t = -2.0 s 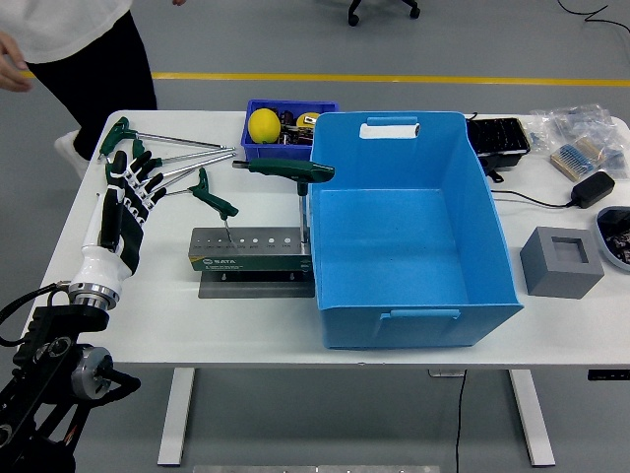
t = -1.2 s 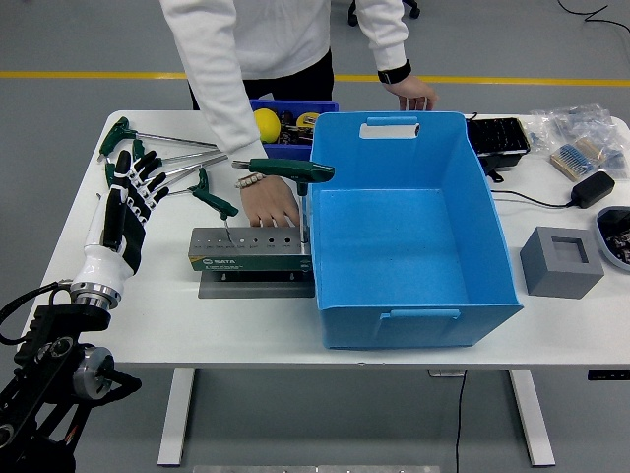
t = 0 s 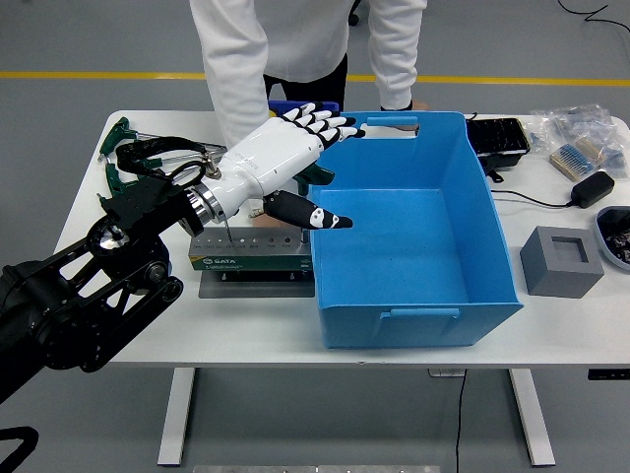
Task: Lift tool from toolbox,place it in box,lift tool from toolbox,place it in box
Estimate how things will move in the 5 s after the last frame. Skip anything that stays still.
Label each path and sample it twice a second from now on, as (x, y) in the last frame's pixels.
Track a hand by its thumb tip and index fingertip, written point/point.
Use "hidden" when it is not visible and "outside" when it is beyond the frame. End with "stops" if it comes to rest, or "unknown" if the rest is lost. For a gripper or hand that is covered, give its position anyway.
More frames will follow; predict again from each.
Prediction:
large green T-handle hex key: (296, 194) (296, 194) (296, 194) (295, 193) (293, 192) (292, 189) (291, 185) (294, 174) (301, 152) (319, 118) (380, 120)
large light blue bin: (408, 232) (408, 232) (408, 232) (408, 232) (408, 232) (408, 232) (408, 232) (408, 232) (408, 232) (428, 231) (428, 231)
white and black robot hand: (350, 224)/(363, 133) (326, 207)/(331, 135) (326, 214)/(307, 156) (325, 211)/(301, 160) (324, 207)/(298, 161) (325, 199)/(295, 156) (325, 188)/(293, 149) (317, 171)/(295, 138) (324, 147)/(306, 108) (338, 108)/(316, 66) (399, 109)/(380, 59)
human hand on the left: (300, 227)/(289, 239) (300, 227)/(289, 239) (300, 227)/(289, 239) (300, 227)/(289, 239) (299, 227)/(289, 239) (296, 226)/(284, 238) (293, 225)/(277, 235) (290, 208)/(269, 227) (245, 225)/(259, 219) stops

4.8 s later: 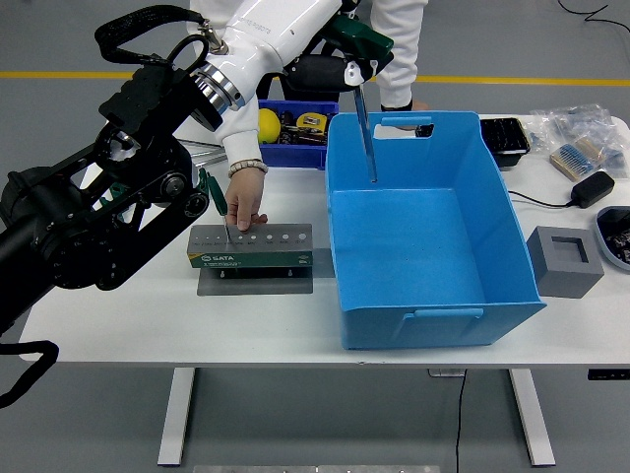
large green T-handle hex key: (354, 78) (417, 182) (414, 222) (403, 250) (391, 232) (415, 233) stops
white and black robot hand: (373, 67)/(350, 17) (437, 171)/(423, 121) (433, 221)/(426, 175) (435, 257)/(434, 210) (462, 233)/(463, 166) (394, 200)/(390, 137) (317, 214)/(302, 179) (274, 240)/(260, 215) (253, 242)/(238, 220) (243, 245)/(225, 223) (240, 245)/(220, 224)
human hand on the left: (243, 229)/(259, 220) (243, 229)/(258, 219) (243, 229)/(255, 219) (242, 229)/(253, 220) (242, 229)/(253, 220) (243, 229)/(253, 221) (244, 229)/(251, 221) (246, 228)/(245, 222) (247, 228)/(240, 223) (248, 226)/(237, 225) (258, 219)/(238, 226)
human hand on the right: (393, 125)/(411, 129) (407, 102)/(425, 110) (411, 110)/(437, 109) (410, 117)/(443, 109) (388, 121)/(431, 116) (391, 124)/(418, 141) (392, 124)/(406, 138) (396, 89)/(404, 97) (383, 104)/(397, 110) (374, 126)/(392, 130) (374, 127)/(392, 131)

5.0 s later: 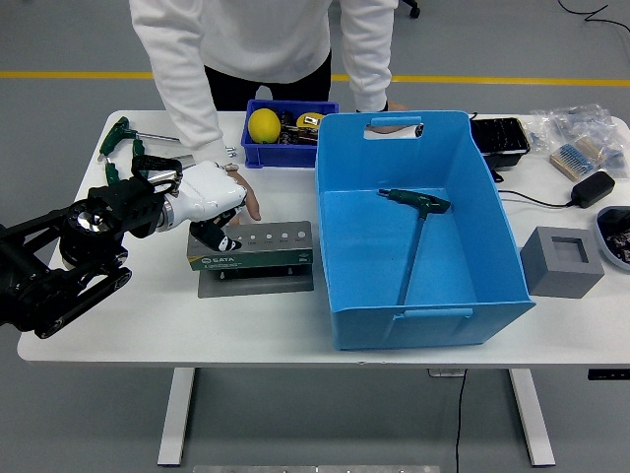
small green T-handle hex key: (222, 213) (220, 213) (223, 210) (229, 196) (252, 153) (348, 141) (398, 246) (435, 241) (434, 265) (433, 280) (433, 280)
white and black robot hand: (240, 245)/(220, 224) (239, 243)/(217, 221) (243, 237)/(220, 214) (252, 214)/(228, 194) (282, 162)/(252, 146) (382, 145)/(340, 126) (423, 261)/(391, 233) (431, 264)/(443, 199) (360, 151)/(348, 79) (274, 90)/(257, 38) (170, 101)/(184, 94)
human hand on the left: (258, 219)/(238, 226) (257, 220)/(238, 226) (259, 221)/(241, 227) (259, 221)/(243, 227) (253, 221)/(240, 228) (150, 87)/(130, 109) outside outside outside outside outside

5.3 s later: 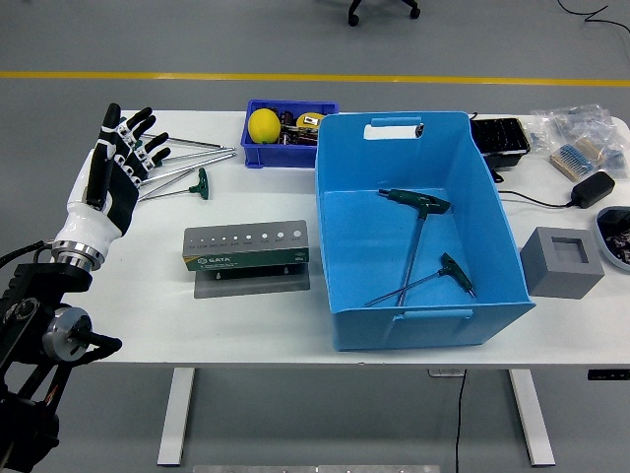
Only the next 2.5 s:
white and black robot hand: (114, 105)/(150, 110) (86, 102)/(122, 105) (83, 100)/(119, 104) (80, 102)/(116, 106) stops

